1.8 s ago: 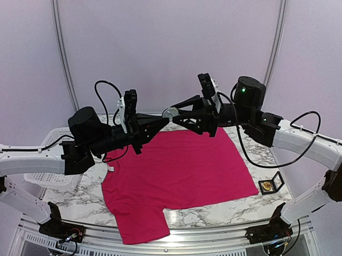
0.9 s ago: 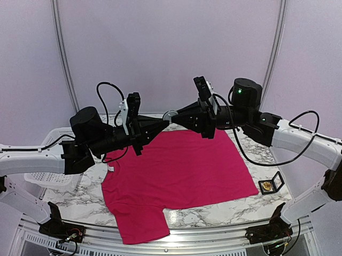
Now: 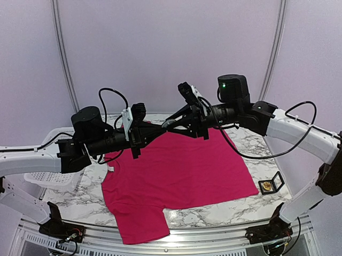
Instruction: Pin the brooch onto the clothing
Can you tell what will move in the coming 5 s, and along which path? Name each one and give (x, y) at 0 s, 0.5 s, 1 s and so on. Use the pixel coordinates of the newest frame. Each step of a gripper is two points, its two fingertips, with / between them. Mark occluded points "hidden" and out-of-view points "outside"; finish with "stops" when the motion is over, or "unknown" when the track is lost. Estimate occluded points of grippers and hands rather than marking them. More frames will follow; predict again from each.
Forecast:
blue patterned round brooch: (169, 125) (169, 125) (168, 125) (168, 125) (162, 133) hidden hidden hidden hidden (141, 179) (141, 182)
robot's left gripper: (166, 130)/(166, 130) (164, 127)/(165, 127) (165, 131)/(165, 131) (164, 129)/(164, 129) (139, 126)/(153, 142) (127, 176)/(138, 183) (132, 182)/(139, 186) (135, 186)/(135, 186) stops
robot's right gripper: (167, 129)/(167, 123) (174, 139)/(172, 123) (174, 126)/(174, 120) (173, 125)/(173, 125) (170, 127)/(170, 127) (155, 153)/(155, 153) (148, 169)/(148, 169) (144, 176)/(144, 176) (144, 179)/(144, 179) (146, 181)/(146, 181) (144, 185)/(144, 185)

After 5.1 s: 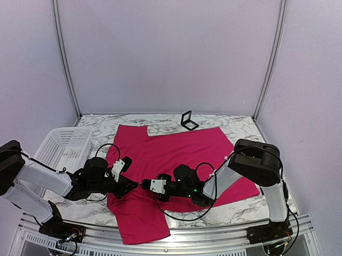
blue patterned round brooch: (142, 183) (140, 184) (139, 182) (138, 184) (137, 184) (137, 182) stops
robot's left gripper: (135, 183)/(137, 185) (127, 180)/(132, 184) (129, 178)/(133, 182) (132, 181)/(135, 186) (135, 186)/(136, 186) (135, 185)/(135, 185) stops
robot's right gripper: (144, 186)/(144, 186) (144, 187)/(144, 187) (142, 184)/(142, 184) (141, 186)/(141, 186) (141, 186)/(141, 186) (142, 186)/(142, 182) (148, 189)/(148, 187) (148, 180)/(148, 180) (149, 182)/(149, 179) (149, 182)/(148, 173) (143, 182)/(142, 179)

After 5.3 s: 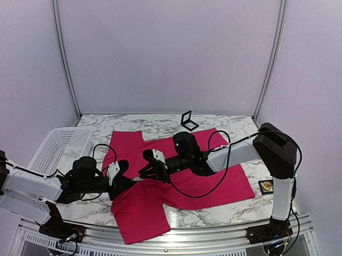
robot's left gripper: (135, 183)/(135, 183) (135, 184)/(135, 184) (134, 180)/(136, 185) (130, 177)/(135, 185) (127, 175)/(132, 182) (131, 176)/(133, 180) (134, 178)/(135, 179) stops

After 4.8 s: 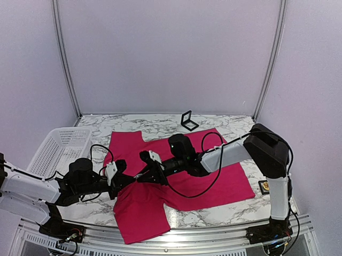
blue patterned round brooch: (138, 176) (138, 176) (138, 176) (139, 176) hidden (143, 193) (143, 193) (142, 187) (142, 177) stops
robot's left gripper: (135, 180)/(135, 180) (134, 179)/(134, 179) (135, 179)/(135, 179) (135, 179)/(135, 179) (139, 187)/(141, 194) (135, 176)/(145, 198) (125, 140)/(143, 147) (114, 151)/(129, 151) (119, 137)/(132, 137) (114, 132)/(130, 134) (118, 173)/(133, 176)
robot's right gripper: (138, 180)/(137, 178) (138, 179)/(138, 178) (140, 179)/(139, 176) (142, 179)/(142, 173) (152, 168)/(153, 161) (168, 161)/(171, 156) (201, 163)/(204, 162) (220, 164)/(222, 164) (223, 158)/(226, 157) (228, 146)/(231, 146) (218, 137)/(220, 137)

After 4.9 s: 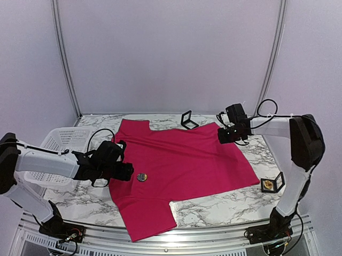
blue patterned round brooch: (142, 177) (142, 177) (142, 182) (138, 184) stops
robot's left gripper: (118, 167)/(133, 170) (119, 184)/(134, 186) (117, 190)/(132, 191) (110, 191)/(127, 192) (102, 168)/(124, 171) (99, 166)/(120, 169) (98, 165)/(119, 168) (98, 165)/(119, 168) (98, 166)/(119, 170) stops
robot's right gripper: (220, 139)/(223, 138) (220, 140)/(223, 139) (222, 139)/(225, 139) (240, 139)/(244, 138) (256, 164)/(268, 166) (261, 175)/(275, 180) (258, 178)/(270, 184) (259, 177)/(266, 181) (261, 178)/(265, 180) (262, 179)/(265, 180) (263, 178)/(264, 178)

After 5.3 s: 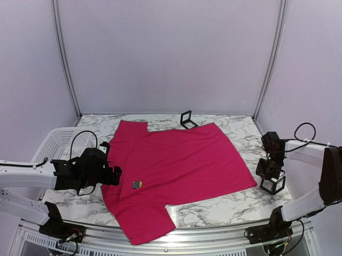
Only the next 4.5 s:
gold round brooch: (266, 179) (264, 180) (263, 181) (262, 180) (261, 180) (258, 169) (216, 140) (172, 111) (152, 98) (153, 100)
robot's left gripper: (100, 167)/(121, 171) (101, 168)/(121, 173) (102, 168)/(122, 173) (104, 169)/(124, 175) (106, 171)/(126, 177) (106, 169)/(126, 175) (105, 150)/(122, 156) (130, 106)/(138, 114) (149, 110)/(153, 119) (150, 108)/(152, 112)
robot's right gripper: (263, 177)/(264, 177) (261, 179)/(262, 179) (260, 179)/(262, 180) (260, 178)/(262, 178) (261, 178)/(262, 178) (258, 169)/(258, 169) (175, 122)/(175, 122) (149, 100)/(149, 100) stops

